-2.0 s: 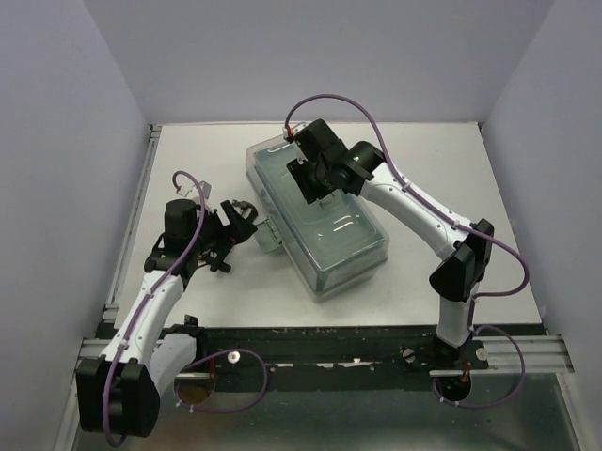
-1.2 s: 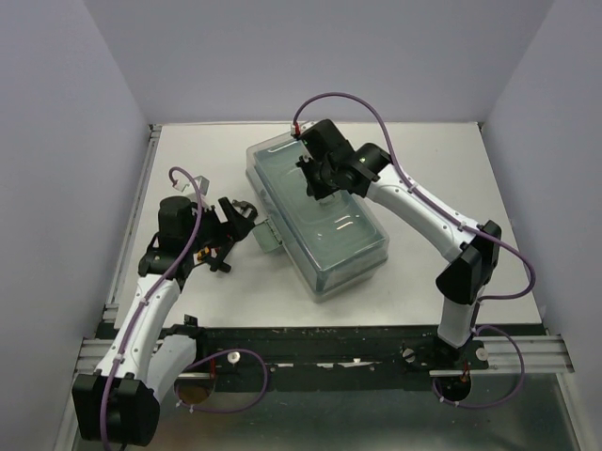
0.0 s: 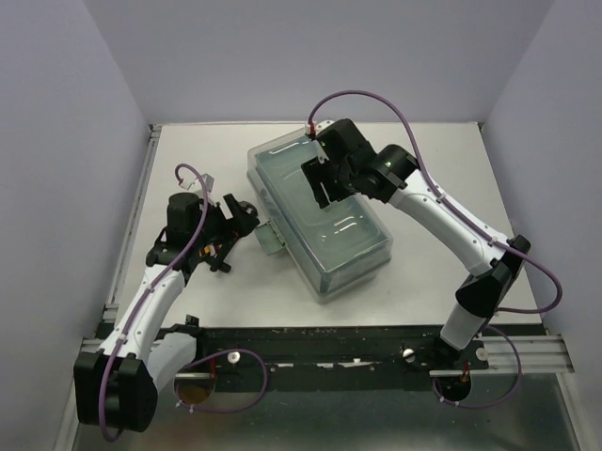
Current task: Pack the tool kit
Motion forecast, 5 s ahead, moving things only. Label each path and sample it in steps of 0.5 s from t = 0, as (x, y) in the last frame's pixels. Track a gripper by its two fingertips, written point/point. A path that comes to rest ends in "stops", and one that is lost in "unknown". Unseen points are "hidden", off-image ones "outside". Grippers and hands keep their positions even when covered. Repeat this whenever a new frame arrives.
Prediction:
green cantilever toolbox with clear lid: (320, 215) (319, 215) (320, 211) (328, 206) (332, 205) (331, 205) (331, 205) (328, 205) (329, 202) stops
robot's left gripper: (237, 226)/(259, 220) (242, 239)/(260, 232) (244, 239)/(262, 232) (245, 238)/(262, 232) (261, 235)/(276, 229) (270, 227)/(279, 222) (273, 231)/(280, 228) (276, 230)/(279, 228) (273, 227)/(278, 225) (267, 211)/(279, 207) (270, 208)/(282, 203)
robot's right gripper: (316, 198)/(339, 185) (294, 231)/(320, 207) (292, 224)/(316, 198) (303, 213)/(326, 186) (304, 219)/(324, 194) (307, 212)/(316, 202) (306, 213)/(316, 202) (307, 209)/(318, 198) (309, 203)/(320, 193) stops

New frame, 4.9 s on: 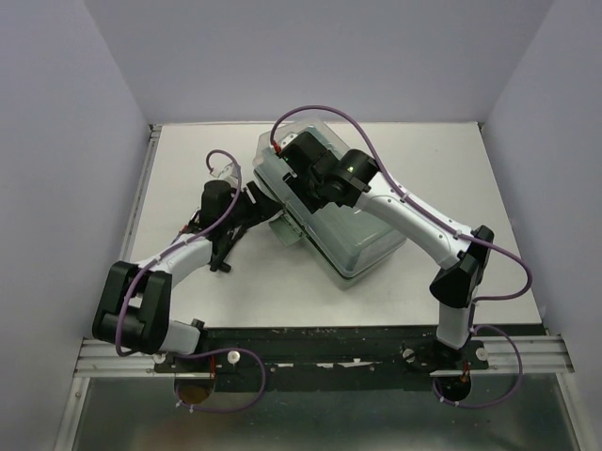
robot's left gripper: (269, 210)/(282, 205) (272, 209)/(284, 203) (277, 206)/(284, 202) (278, 204)/(284, 201) stops
robot's right gripper: (312, 199)/(323, 189) (312, 199)/(323, 189) (315, 194)/(327, 184) (359, 148)/(359, 148) (376, 154)/(384, 150) (319, 206)/(345, 179) (287, 252)/(295, 236) (303, 250)/(303, 249) (310, 241)/(310, 241) (317, 240)/(317, 240) (320, 230)/(320, 230)

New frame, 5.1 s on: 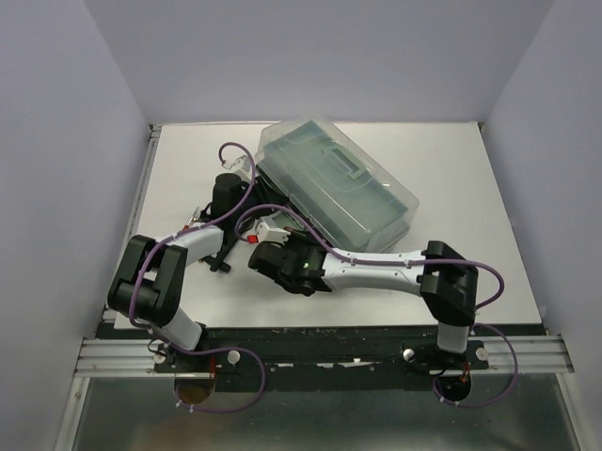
green cantilever toolbox with clear lid: (336, 195) (340, 192) (344, 187) (347, 180) (353, 177) (360, 177) stops
robot's left gripper: (279, 201)/(286, 199) (280, 200)/(286, 198) (280, 200)/(286, 198) (280, 200)/(287, 197) (280, 199)/(287, 197) (279, 198)/(286, 196) (273, 196)/(287, 194) (243, 154)/(272, 152) (213, 209)/(238, 212) (221, 235)/(236, 238) (223, 238)/(233, 240)
robot's right gripper: (320, 228)/(320, 228) (330, 203)/(330, 203) (349, 181)/(349, 181) (373, 162)/(373, 162) (394, 156)/(394, 156) (388, 149)/(393, 148) (396, 150)/(427, 143) (389, 181)/(420, 171) (391, 193)/(421, 182) stops

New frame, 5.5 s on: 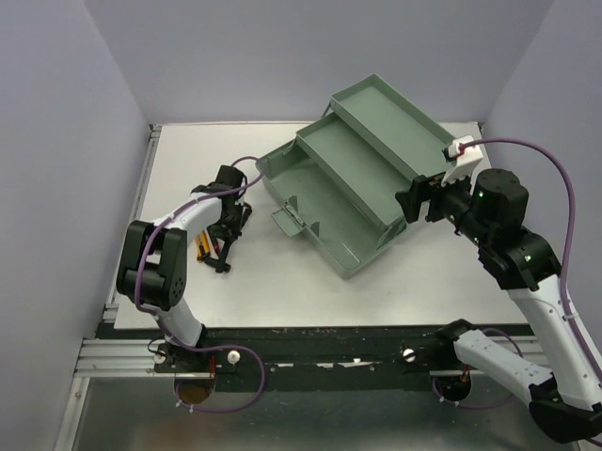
claw hammer with black grip: (230, 235) (228, 240) (227, 268) (229, 267) (229, 267) (230, 265) (244, 248) (285, 201) (310, 193) (326, 201) (336, 210)
robot's left gripper: (229, 239)/(233, 239) (228, 205)/(230, 205) (284, 180)/(284, 180) (247, 214)/(273, 207) (224, 274)/(249, 267) (238, 275)/(246, 272) (241, 257)/(245, 256) (283, 205)/(287, 204) (309, 202)/(313, 200) (328, 205)/(333, 203) (336, 212)/(343, 209)
robot's right gripper: (398, 192)/(429, 181) (397, 192)/(429, 182) (402, 193)/(435, 183) (401, 196)/(433, 185) (401, 198)/(432, 187) (401, 198)/(433, 187) (401, 197)/(432, 187) (401, 197)/(433, 186) (405, 199)/(438, 189) stops

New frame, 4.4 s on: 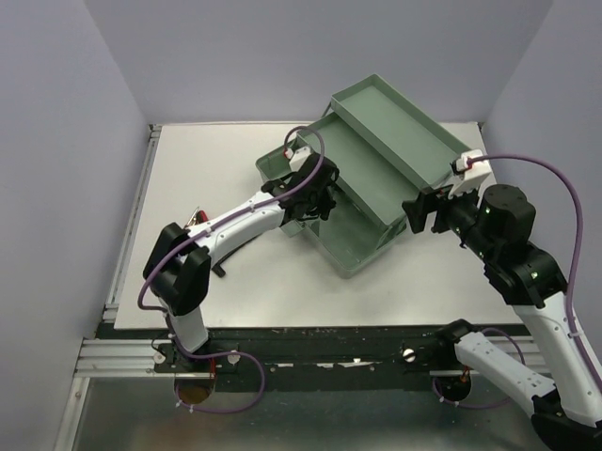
claw hammer with black grip: (324, 199) (335, 206) (342, 226) stops
red utility knife: (209, 234) (209, 234) (209, 234) (209, 234) hidden (209, 234) (209, 234) (210, 234) (233, 203) (292, 208) (320, 218)
robot's left gripper: (326, 204)/(331, 202) (336, 210)/(341, 209) (339, 209)/(360, 204) (323, 201)/(352, 199) (259, 209)/(287, 207) (207, 229)/(223, 224) (205, 236)/(220, 229) (213, 240)/(219, 237) (226, 217)/(230, 216) (297, 219)/(300, 221) (324, 230)/(327, 231)
robot's right gripper: (406, 201)/(438, 191) (407, 201)/(440, 191) (407, 201)/(439, 191) (408, 203)/(442, 193) (407, 210)/(441, 199) (397, 215)/(428, 204) (403, 219)/(434, 207) (403, 221)/(434, 209) (385, 215)/(414, 203) (317, 212)/(337, 206) (310, 204)/(322, 201)

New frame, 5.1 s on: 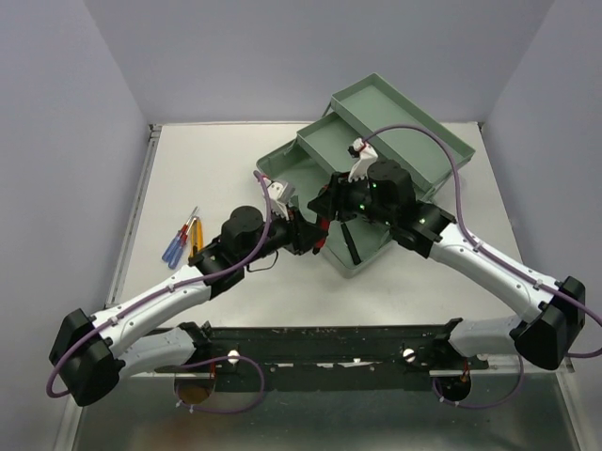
black mallet: hidden (235, 250) (235, 250) (235, 250) (235, 250) (235, 250) (243, 232) (283, 203) (335, 191) (341, 199) (342, 215)
red utility knife: (324, 220) (358, 155) (369, 175) stops
robot's left gripper: (323, 229)/(328, 231) (249, 213)/(277, 213) (188, 236)/(218, 228) (188, 254)/(215, 250) (220, 242)/(240, 246) (228, 251)/(239, 254) (238, 252)/(238, 252) (279, 205)/(279, 205) (341, 194)/(341, 194) (344, 201)/(345, 199) (335, 201)/(351, 192)
robot's right gripper: (311, 202)/(323, 199) (341, 140)/(356, 130) (353, 169)/(361, 157) (350, 179)/(366, 160) (346, 171)/(364, 150) (350, 172)/(370, 150) (362, 178)/(384, 155) (372, 190)/(395, 168) (377, 194)/(402, 172) (381, 195)/(407, 174) (381, 196)/(406, 175)

